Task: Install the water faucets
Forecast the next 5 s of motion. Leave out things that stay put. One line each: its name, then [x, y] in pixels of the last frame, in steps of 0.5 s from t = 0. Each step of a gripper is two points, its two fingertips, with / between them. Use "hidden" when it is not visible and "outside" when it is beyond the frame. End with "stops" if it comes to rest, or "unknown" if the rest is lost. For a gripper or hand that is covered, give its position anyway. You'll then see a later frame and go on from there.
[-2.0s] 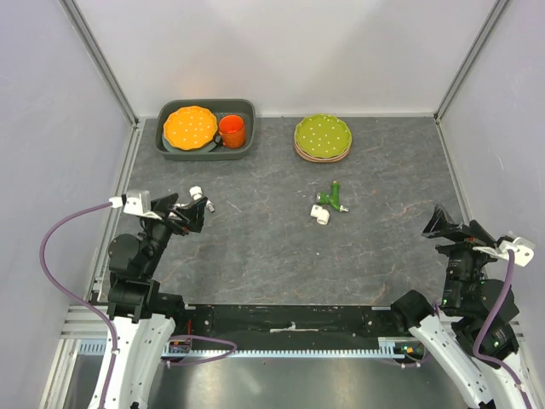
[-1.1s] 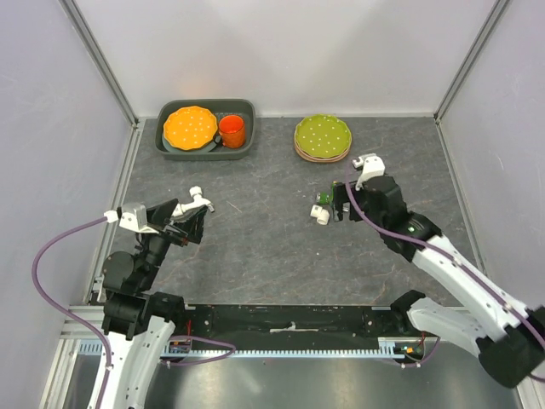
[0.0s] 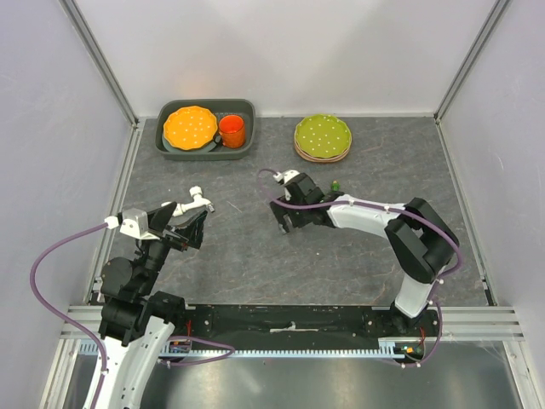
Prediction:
robot's left gripper: [177, 201]/[204, 208] [177, 201]/[204, 208] [177, 201]/[204, 208] [181, 200]/[208, 206] [216, 215]/[237, 207] [254, 213]/[277, 202] [266, 211]/[291, 205] [255, 219]/[281, 216] [260, 211]/[286, 210] [269, 195]/[296, 196] [265, 205]/[287, 207]
robot's right gripper: [282, 227]/[304, 215] [285, 224]/[307, 210] [271, 230]/[293, 216] [256, 229]/[278, 214] [322, 206]/[350, 203] [343, 204]/[372, 205] stops

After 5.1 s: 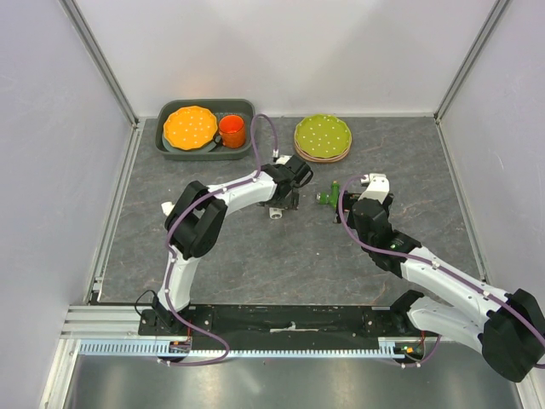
green faucet with chrome knob: [333, 198] [333, 198] [333, 198] [333, 198] [333, 198] hidden hidden [323, 204] [292, 232] stops
white pipe elbow fitting: [277, 210] [276, 211] [263, 209] [227, 191] [200, 200] [203, 203] [204, 202] stops
robot's left gripper: [265, 205]/[287, 207] [273, 208]/[286, 209] [262, 206]/[276, 204] [217, 182]/[229, 174] [194, 197]/[204, 188] [197, 198]/[207, 189] [198, 197]/[208, 189] [201, 194]/[210, 186] stops
robot's right gripper: [340, 204]/[370, 206] [340, 204]/[369, 206] [336, 206]/[365, 206] [321, 208]/[348, 203] [317, 201]/[345, 195] [324, 204]/[348, 197] [324, 213]/[342, 206] [324, 216]/[324, 216] [299, 246]/[301, 243] [304, 238]/[318, 223] [300, 245]/[310, 233]

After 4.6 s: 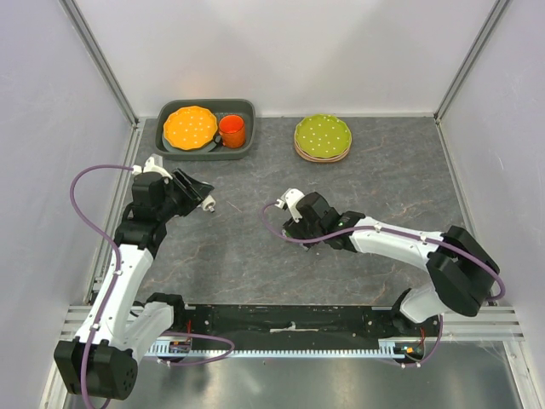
green faucet with chrome knob: [297, 232] [293, 228] [281, 219] [256, 216] [243, 221] [239, 220] stops
white pipe elbow fitting: [207, 201] [208, 200] [212, 197] [219, 197] stops
robot's left gripper: [202, 195]/[211, 187] [202, 195]/[211, 187] [209, 193]/[217, 184] [218, 192]/[225, 183] [219, 195]/[224, 185] [221, 195]/[225, 185] stops
robot's right gripper: [301, 238]/[314, 223] [300, 243]/[307, 235] [290, 231]/[290, 231] [262, 227]/[262, 227] [251, 235]/[251, 235] [248, 231]/[248, 231] [247, 229]/[247, 229] [246, 228]/[246, 228] [244, 230]/[244, 230] stops

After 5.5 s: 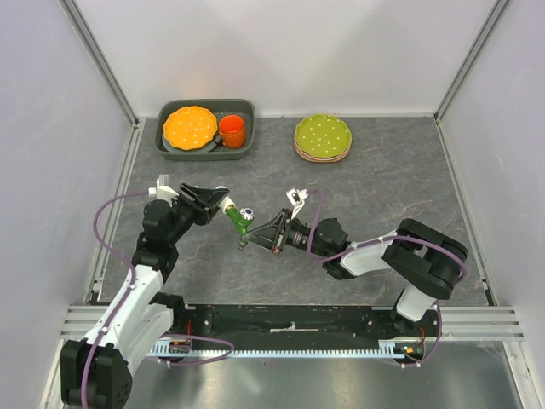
green faucet with chrome knob: [241, 222] [253, 217] [260, 218] [284, 226] hidden hidden hidden hidden [297, 229] [293, 228] [285, 228]
white pipe elbow fitting: [224, 200] [236, 206] [228, 214] [203, 206] [195, 210] [194, 210] [194, 210] [209, 224] [223, 238] [239, 242] [250, 241]
robot's left gripper: [225, 198]/[228, 190] [233, 200]/[234, 194] [224, 212]/[229, 203] [193, 201]/[202, 194] [183, 204]/[194, 198] [182, 205]/[193, 199] [182, 206]/[193, 200] [199, 218]/[210, 211] [222, 236]/[233, 229] [219, 233]/[239, 218] [237, 208]/[258, 210]
robot's right gripper: [244, 234]/[244, 234] [253, 229]/[253, 229] [257, 227]/[257, 227] [290, 236]/[290, 236] [291, 246]/[299, 235] [284, 250]/[292, 234] [285, 244]/[294, 231] [295, 237]/[295, 237] [305, 232]/[305, 232] [301, 234]/[301, 234] [294, 236]/[294, 236]

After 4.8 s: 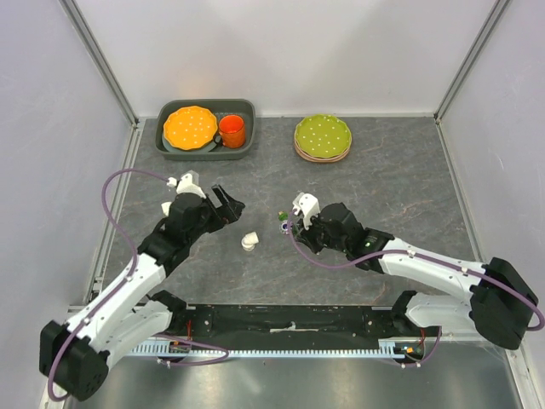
green faucet with chrome knob: [289, 226] [281, 230] [281, 231] [281, 232] [284, 226] [289, 224] [295, 230] [295, 230] [304, 223] [319, 212] [330, 204]
robot's left gripper: [221, 214]/[243, 204] [258, 217]/[276, 233] [274, 220]/[292, 243] [281, 226]/[288, 236] [277, 214]/[287, 221] [285, 218]/[296, 223] [292, 223]/[302, 228] [293, 225]/[303, 229] [267, 212]/[292, 220] [233, 224]/[261, 228] [239, 239]/[260, 244]
robot's right gripper: [298, 235]/[298, 235] [290, 239]/[290, 239] [288, 242]/[288, 242] [288, 240]/[288, 240] [288, 249]/[298, 225] [289, 246]/[302, 220] [290, 241]/[300, 222] [293, 235]/[295, 231] [300, 226]/[304, 222] [323, 211]/[329, 209] [327, 210]/[333, 208]

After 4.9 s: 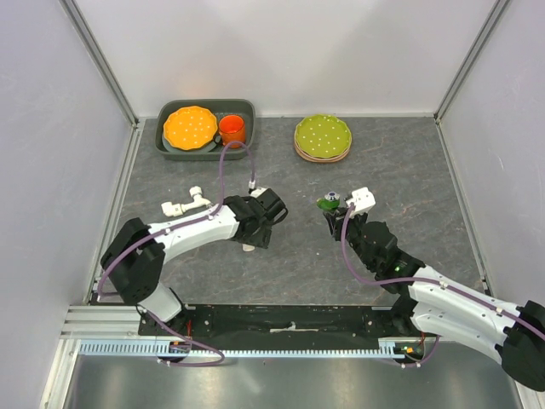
green faucet with chrome knob: [330, 204] [331, 203] [331, 203] [329, 202] [318, 199] [306, 193] [290, 185] [282, 183] [276, 185] [271, 190] [270, 189]
white pipe elbow fitting: [250, 241] [250, 241] [250, 241] [249, 235] [245, 204] [244, 186] [244, 193] stops
robot's left gripper: [239, 239]/[260, 243] [241, 241]/[258, 244] [242, 245]/[257, 247] [244, 244]/[256, 245] [237, 205]/[247, 203] [246, 186]/[250, 185] [249, 194]/[249, 196] [246, 194]/[244, 191] [246, 195]/[244, 192] [246, 196]/[244, 194] [249, 199]/[247, 196]
robot's right gripper: [327, 210]/[333, 208] [328, 209]/[334, 207] [328, 209]/[334, 207] [328, 209]/[334, 207] [319, 213]/[324, 210] [306, 196]/[310, 192] [290, 192]/[292, 187] [282, 181]/[284, 175] [279, 190]/[280, 184] [273, 196]/[274, 190] [272, 194]/[273, 189]

